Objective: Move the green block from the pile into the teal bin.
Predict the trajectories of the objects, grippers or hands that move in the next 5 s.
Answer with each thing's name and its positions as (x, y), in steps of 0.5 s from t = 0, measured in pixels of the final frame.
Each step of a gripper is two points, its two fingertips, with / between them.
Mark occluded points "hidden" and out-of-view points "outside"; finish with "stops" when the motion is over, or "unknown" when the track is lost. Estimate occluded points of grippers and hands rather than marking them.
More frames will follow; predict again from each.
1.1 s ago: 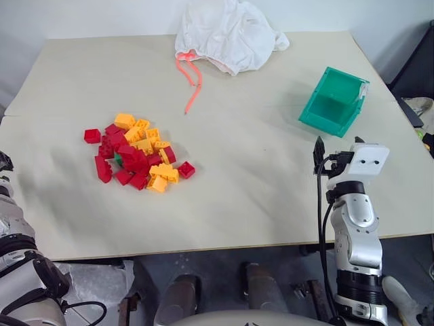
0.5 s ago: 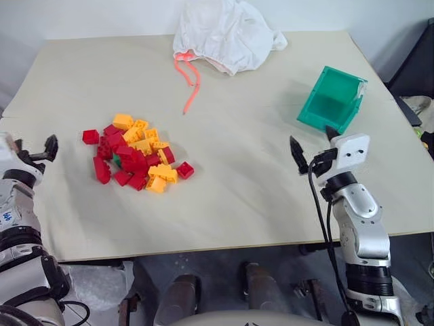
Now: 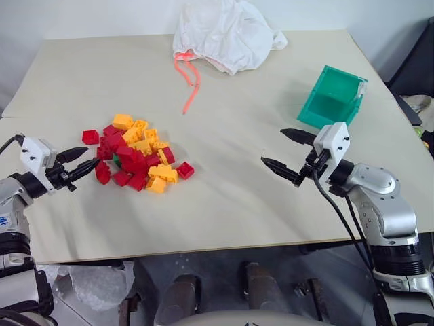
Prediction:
green block: (120, 158) (125, 157) hidden (124, 154) (126, 153) (126, 153) (123, 151) (155, 137) (198, 131) (245, 162) (248, 162)
small red block with printed side: (117, 141) (123, 139) (153, 127) (174, 121) (178, 114) (178, 114) (178, 114) (181, 113) stops
long yellow block: (163, 173) (167, 172) (167, 172) (166, 171) (166, 171) (166, 171) (166, 171) (169, 170) stops
large red block: (136, 161) (140, 160) (138, 161) (139, 164) (141, 163) (141, 163) (140, 162) (144, 161) (148, 160) hidden (146, 166)
left gripper: (100, 159)/(89, 148) (104, 143)/(101, 141) (152, 147)/(149, 145) (130, 137)/(126, 134) (92, 175)/(75, 161) (125, 162)/(106, 140) (133, 160)/(120, 139) (162, 145)/(154, 127) (204, 140)/(200, 122) (243, 171)/(244, 148) (203, 153)/(201, 124)
right gripper: (261, 158)/(280, 130) (260, 173)/(274, 142) (259, 170)/(274, 139) (257, 168)/(273, 139) (255, 166)/(269, 137) (249, 166)/(263, 137) (252, 169)/(268, 141) (262, 167)/(279, 139) (276, 168)/(294, 139) (296, 176)/(319, 148) (319, 197)/(344, 169)

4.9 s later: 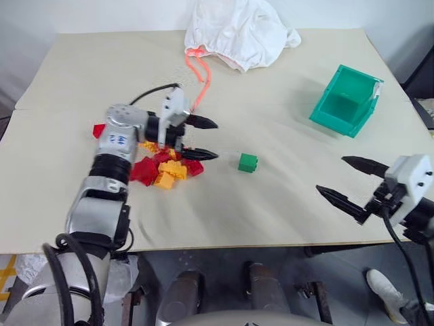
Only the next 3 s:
green block: (248, 162) (246, 163) (244, 163) (254, 151) hidden (338, 105) (337, 106)
small red block: (193, 167) (193, 167) (193, 167) (193, 167) (195, 166) (204, 162) (204, 161)
long yellow block: (172, 170) (172, 170) (171, 170) (170, 170) (176, 170) (187, 169) (188, 169)
large red block: (146, 166) (146, 166) (145, 166) (145, 166) hidden hidden (161, 170)
left gripper: (219, 156)/(218, 127) (195, 163)/(192, 133) (184, 175)/(180, 144) (197, 177)/(193, 147) (251, 145)/(235, 120) (259, 137)/(241, 112) (179, 149)/(161, 119)
right gripper: (316, 185)/(341, 158) (289, 187)/(307, 164) (252, 175)/(261, 158) (246, 156)/(255, 145) (338, 107)/(344, 94) (334, 98)/(342, 82) (293, 158)/(306, 133)

